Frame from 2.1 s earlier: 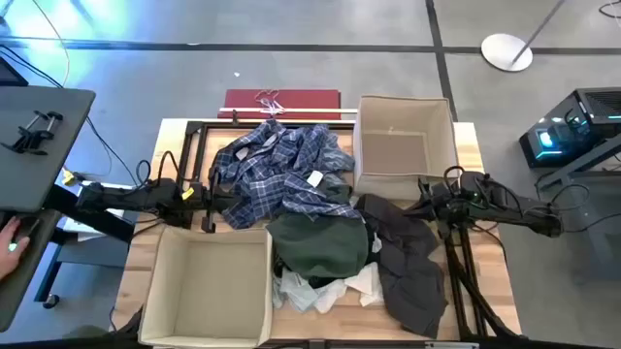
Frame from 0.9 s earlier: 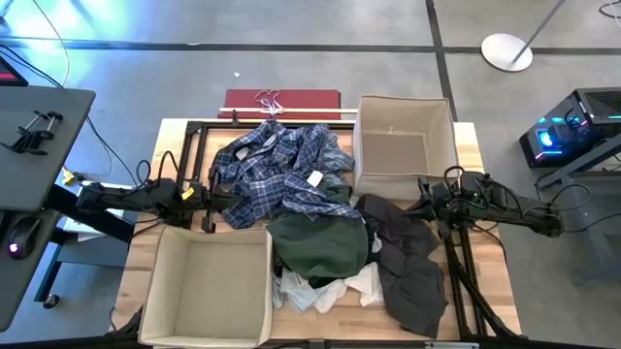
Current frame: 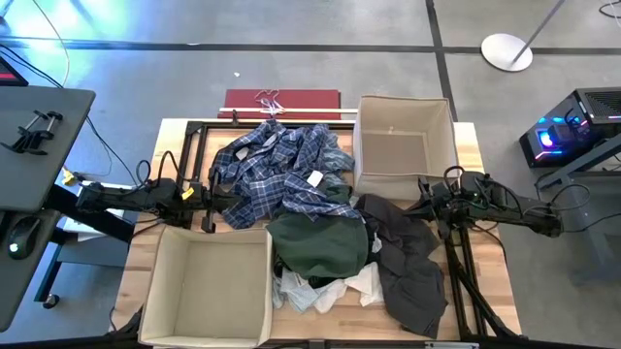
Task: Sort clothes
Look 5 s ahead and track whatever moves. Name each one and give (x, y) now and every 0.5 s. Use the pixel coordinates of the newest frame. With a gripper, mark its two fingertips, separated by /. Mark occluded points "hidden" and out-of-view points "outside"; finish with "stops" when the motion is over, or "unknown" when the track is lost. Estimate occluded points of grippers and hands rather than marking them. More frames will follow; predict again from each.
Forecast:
blue plaid shirt: (278, 174) (278, 174) (278, 174) (278, 174) (278, 174) (278, 174) (278, 174) (279, 175) (279, 175) (279, 175) (285, 143)
robot's left gripper: (242, 200)/(242, 200) (242, 200)/(242, 200) (243, 194)/(243, 194) (221, 183)/(221, 183) (246, 137)/(246, 137) (268, 130)/(274, 137) (269, 139)/(279, 150) (294, 137)/(301, 151) (302, 153)/(311, 164) (308, 162)/(308, 163) (307, 101)/(307, 101)

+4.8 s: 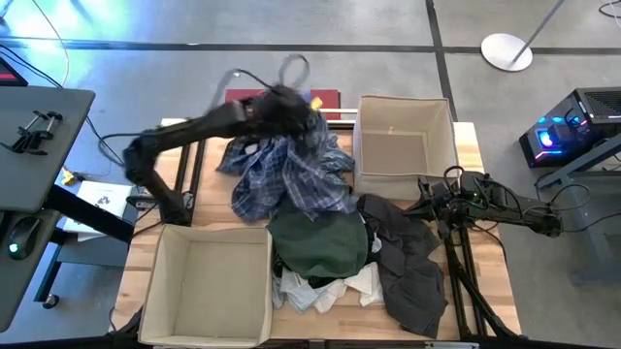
blue plaid shirt: (287, 168) (273, 102) (143, 150) (184, 194) (225, 237) (245, 259) (241, 258) stops
robot's left gripper: (314, 123)/(314, 124) (234, 49)/(234, 49) (58, 73)/(58, 73) (221, 235)/(221, 235) (208, 297)/(208, 297) (201, 287)/(201, 287) (189, 280)/(193, 291) (240, 235)/(235, 253) (261, 190)/(266, 203) (279, 207)/(283, 215) (272, 220)/(271, 221)

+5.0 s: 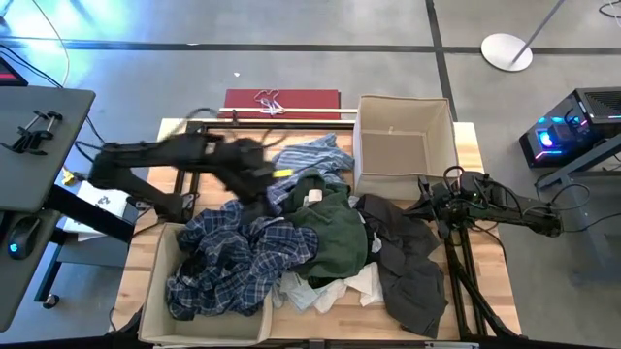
blue plaid shirt: (239, 258) (239, 258) (239, 258) (239, 258) (233, 262) (228, 266) (222, 269) stops
robot's left gripper: (275, 218)/(275, 218) (250, 215)/(250, 215) (252, 200)/(256, 211) (263, 208)/(266, 217) (255, 212)/(255, 212) (191, 276)/(191, 276) (193, 303)/(193, 303) (189, 298)/(189, 301) (208, 232)/(210, 235) (213, 213)/(220, 220) (246, 230)/(246, 237)

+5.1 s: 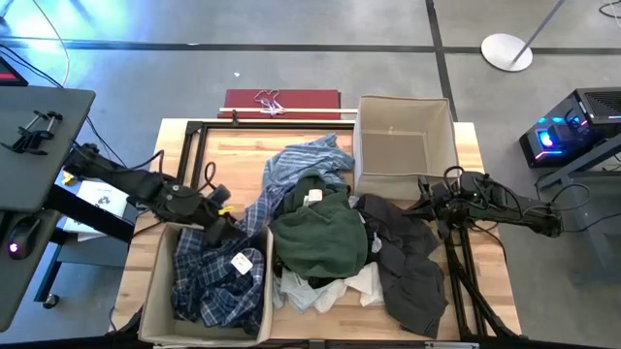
blue plaid shirt: (222, 270) (228, 266) (227, 272) (213, 272) (211, 279) (215, 279) (218, 279) (220, 277) (221, 272) (226, 261) (217, 281)
beige fabric bin: (211, 285) (215, 279) (216, 277) (216, 277) (216, 277) (216, 277) (216, 276) (215, 275) (216, 273) (219, 260) (213, 278)
robot's left gripper: (246, 229)/(248, 236) (270, 220)/(271, 227) (253, 230)/(253, 230) (168, 267)/(168, 267) (175, 320)/(175, 320) (236, 291)/(236, 291) (248, 270)/(247, 274) (230, 246)/(228, 255) (221, 267)/(220, 271) (224, 247)/(224, 248) (210, 305)/(210, 306)

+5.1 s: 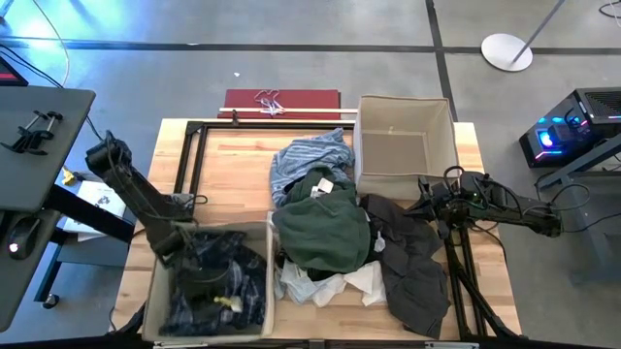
robot's left gripper: (207, 320)/(207, 320) (190, 318)/(190, 318) (203, 289)/(203, 289) (187, 270)/(189, 278) (224, 281)/(224, 288) (214, 289)/(214, 289) (250, 265)/(250, 265) (212, 251)/(212, 255) (228, 247)/(228, 263) (235, 276)/(238, 285) (238, 253)/(242, 261)

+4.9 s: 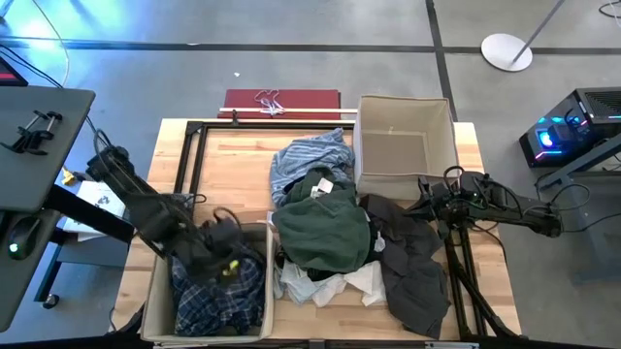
robot's left gripper: (239, 257)/(242, 264) (256, 210)/(261, 227) (271, 144)/(281, 160) (272, 98)/(284, 112) (282, 135)/(292, 153) (282, 161)/(288, 180) (268, 162)/(274, 181) (265, 176)/(271, 196) (270, 171)/(276, 189) (287, 162)/(290, 180) (304, 155)/(310, 169)

